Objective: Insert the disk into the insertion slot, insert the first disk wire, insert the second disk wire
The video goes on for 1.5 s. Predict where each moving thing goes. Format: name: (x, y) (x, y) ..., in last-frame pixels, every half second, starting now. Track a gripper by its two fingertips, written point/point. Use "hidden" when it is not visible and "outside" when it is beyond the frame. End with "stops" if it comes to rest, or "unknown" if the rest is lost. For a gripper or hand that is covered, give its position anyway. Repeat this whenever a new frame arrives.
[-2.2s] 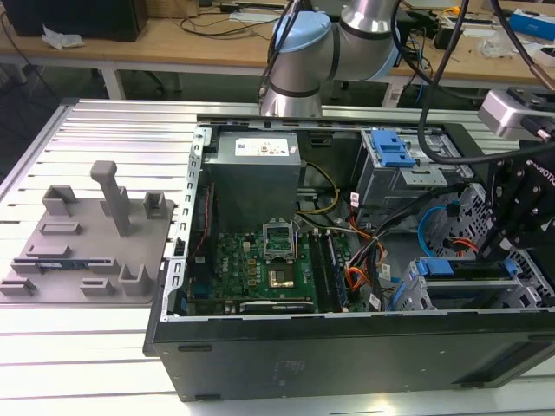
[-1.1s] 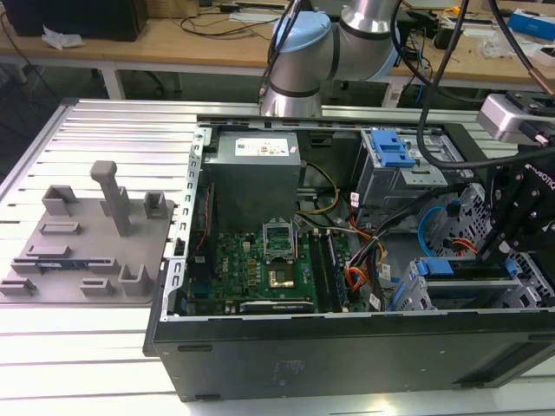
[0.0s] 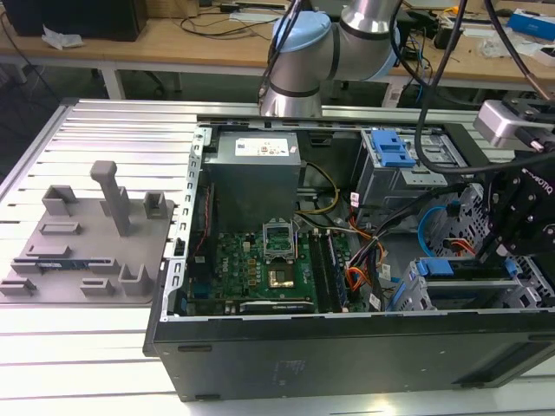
gripper: (487, 259)/(490, 264) (488, 248)/(497, 262) (499, 227)/(516, 250) (499, 226)/(517, 249)

